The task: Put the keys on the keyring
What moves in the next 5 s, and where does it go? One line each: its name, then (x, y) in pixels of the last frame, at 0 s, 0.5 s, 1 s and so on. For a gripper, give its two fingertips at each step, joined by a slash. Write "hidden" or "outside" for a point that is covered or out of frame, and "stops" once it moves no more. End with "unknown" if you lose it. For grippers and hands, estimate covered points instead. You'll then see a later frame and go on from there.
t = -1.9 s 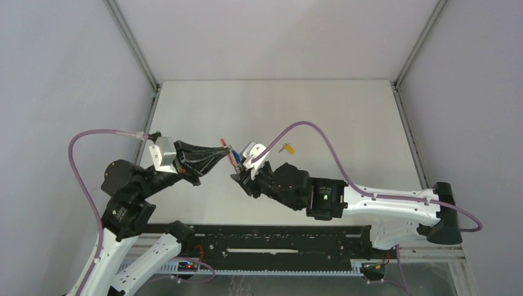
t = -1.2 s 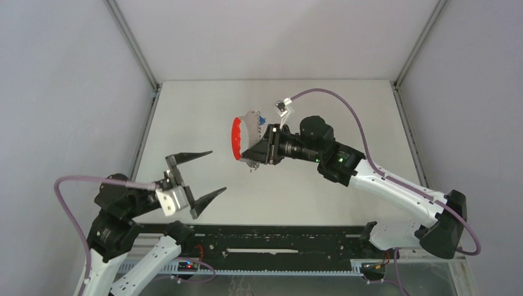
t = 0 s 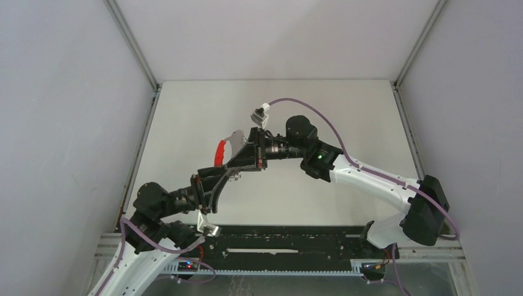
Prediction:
metal keyring holder with red handle: (231, 153) (230, 155) (233, 163) (238, 175) (243, 186) (243, 191) (242, 194) (244, 198) (243, 198) (240, 199) (238, 205)
blue-headed key: hidden hidden hidden hidden (261, 188) hidden hidden (257, 216) (256, 218) (254, 221) (252, 227)
robot's left gripper: (231, 166)/(233, 170) (231, 169)/(231, 169) (227, 166)/(227, 166) (225, 168)/(225, 168) (233, 184)/(233, 184) (236, 191)/(236, 191) (236, 191)/(236, 191) (236, 194)/(236, 194) (235, 188)/(235, 200) (226, 179)/(229, 199) (231, 179)/(233, 194)
robot's right gripper: (226, 167)/(227, 169) (226, 171)/(228, 172) (245, 174)/(249, 171) (259, 196)/(265, 167) (247, 198)/(251, 160) (239, 195)/(236, 174) (239, 200)/(237, 183) (237, 198)/(236, 189) (236, 189)/(236, 189) (237, 188)/(237, 188) (235, 198)/(235, 198)

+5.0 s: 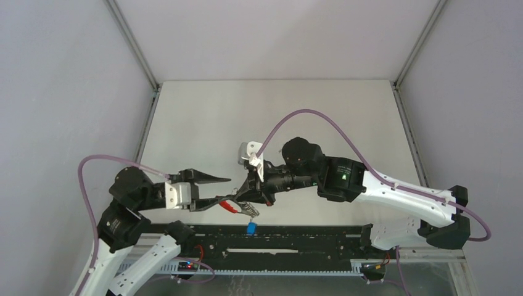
metal keyring holder with red handle: (238, 206) (243, 206) (241, 212) (241, 215) (241, 217) (241, 219) (241, 219) (241, 219) (242, 215) (241, 205) (241, 202)
blue-headed key: (252, 227) (253, 225) (259, 221) (265, 221) hidden hidden hidden hidden (258, 215) (251, 222) (249, 221)
robot's left gripper: (232, 180)/(233, 195) (237, 190)/(237, 197) (236, 205)/(236, 205) (235, 208)/(235, 208) (233, 212)/(233, 212) (231, 216)/(231, 216) (231, 216)/(231, 216) (231, 215)/(231, 215) (232, 211)/(232, 211) (232, 198)/(232, 198) (232, 198)/(232, 198)
robot's right gripper: (234, 198)/(234, 198) (237, 199)/(237, 199) (236, 204)/(236, 204) (239, 212)/(237, 199) (251, 204)/(245, 185) (239, 209)/(234, 189) (234, 215)/(231, 201) (235, 215)/(232, 204) (241, 208)/(238, 192) (240, 207)/(239, 196) (237, 203)/(238, 192)

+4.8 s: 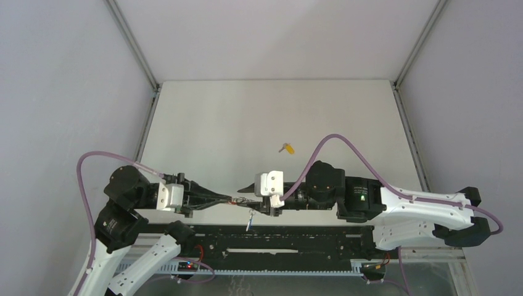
metal keyring holder with red handle: (240, 202) (242, 202) (241, 204) (239, 203) (240, 205) (242, 210) (242, 220) (239, 225) stops
blue-headed key: (249, 222) (248, 219) (247, 218) (247, 216) (247, 216) hidden hidden hidden hidden (250, 239) (254, 234)
robot's left gripper: (232, 198)/(232, 198) (232, 199)/(232, 199) (233, 200)/(233, 200) (233, 199)/(233, 199) (233, 199)/(233, 199) (232, 207)/(232, 207) (231, 216)/(231, 216) stops
robot's right gripper: (237, 203)/(238, 192) (240, 208)/(241, 186) (237, 206)/(238, 187) (233, 201)/(234, 186) (232, 204)/(232, 195) (247, 191)/(246, 172) (241, 218)/(235, 197) (240, 218)/(235, 202) (239, 217)/(235, 201) (235, 220)/(232, 211) (232, 217)/(232, 217)

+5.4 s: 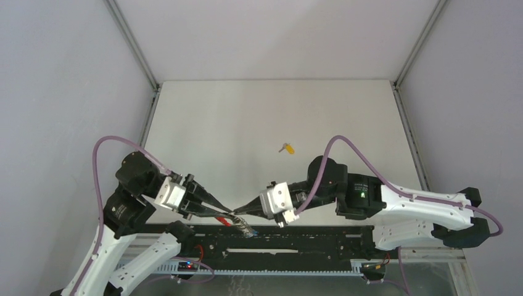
metal keyring holder with red handle: (234, 223) (234, 219) (231, 218) (233, 215) (233, 214) (234, 215) (237, 216) (241, 209) (243, 199) stops
blue-headed key: (253, 233) (247, 235) (241, 237) (248, 231) (232, 228) (241, 236) (251, 233) (251, 224) hidden (235, 231) (241, 224)
robot's left gripper: (234, 213)/(233, 215) (234, 194)/(232, 212) (227, 204)/(227, 213) (231, 201)/(230, 212) (231, 201)/(230, 208) (231, 201)/(231, 207) (232, 204)/(232, 204) (237, 199)/(237, 199) (240, 189)/(240, 189) (240, 183)/(240, 183) (240, 182)/(240, 182)
robot's right gripper: (234, 210)/(234, 210) (234, 208)/(234, 208) (235, 208)/(235, 208) (232, 204)/(232, 204) (231, 203)/(231, 203) (236, 205)/(236, 205) (234, 204)/(234, 204) (248, 198)/(250, 186) (246, 198)/(246, 185) (243, 190)/(244, 183) (241, 185)/(241, 185)

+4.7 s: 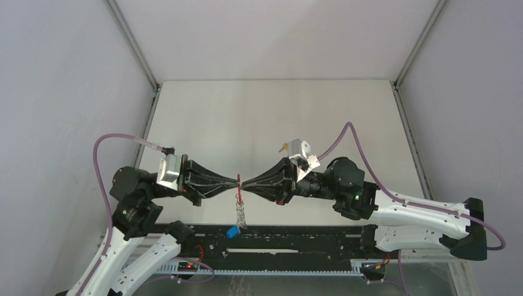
metal keyring holder with red handle: (240, 202) (244, 200) (252, 200) (250, 205) (251, 209) (240, 206) (243, 213) (239, 217) (243, 218) (243, 220) (237, 215)
blue-headed key: (235, 231) (247, 217) (255, 215) (246, 221) (262, 234) (239, 222) (244, 226) hidden (261, 239) (248, 240) hidden
robot's left gripper: (239, 182)/(239, 182) (241, 183)/(241, 183) (244, 192)/(243, 199) (245, 197)/(244, 202) (241, 196)/(240, 201) (242, 201)/(242, 202) (241, 204)/(241, 207) (239, 205)/(239, 206) (237, 208)/(235, 214) (238, 208)/(238, 208) (237, 208)/(237, 208)
robot's right gripper: (241, 186)/(241, 186) (243, 182)/(243, 182) (250, 187)/(250, 187) (249, 193)/(249, 193) (247, 197)/(247, 197) (242, 201)/(242, 201) (240, 203)/(240, 203) (240, 206)/(240, 206) (240, 208)/(240, 208) (237, 207)/(237, 207) (234, 209)/(235, 204)

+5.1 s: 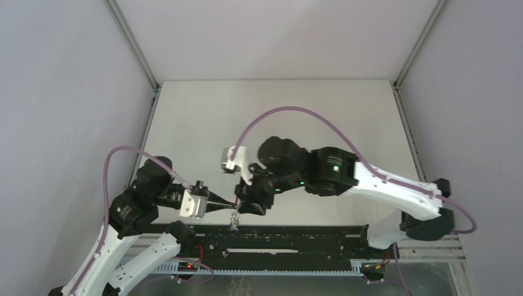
metal keyring holder with red handle: (235, 213) (245, 207) (243, 207) (242, 208) (244, 209) (243, 213) (242, 200) (242, 204) (241, 209) (240, 212) (238, 212)
blue-headed key: hidden (261, 229) (257, 230) (254, 232) (254, 240) (256, 231) (237, 217) hidden hidden hidden (244, 232)
robot's left gripper: (237, 207)/(237, 207) (238, 201)/(238, 201) (237, 203)/(237, 203) (237, 203)/(237, 203) (238, 197)/(238, 199) (238, 197)/(238, 197) (237, 194)/(237, 198) (237, 202)/(237, 204) stops
robot's right gripper: (239, 209)/(241, 196) (256, 206)/(256, 186) (244, 209)/(244, 192) (237, 210)/(237, 199) (236, 199)/(236, 199) (237, 200)/(237, 200) (238, 201)/(238, 201) (238, 203)/(238, 203) (237, 204)/(237, 204) (236, 208)/(236, 208) (235, 210)/(235, 205)

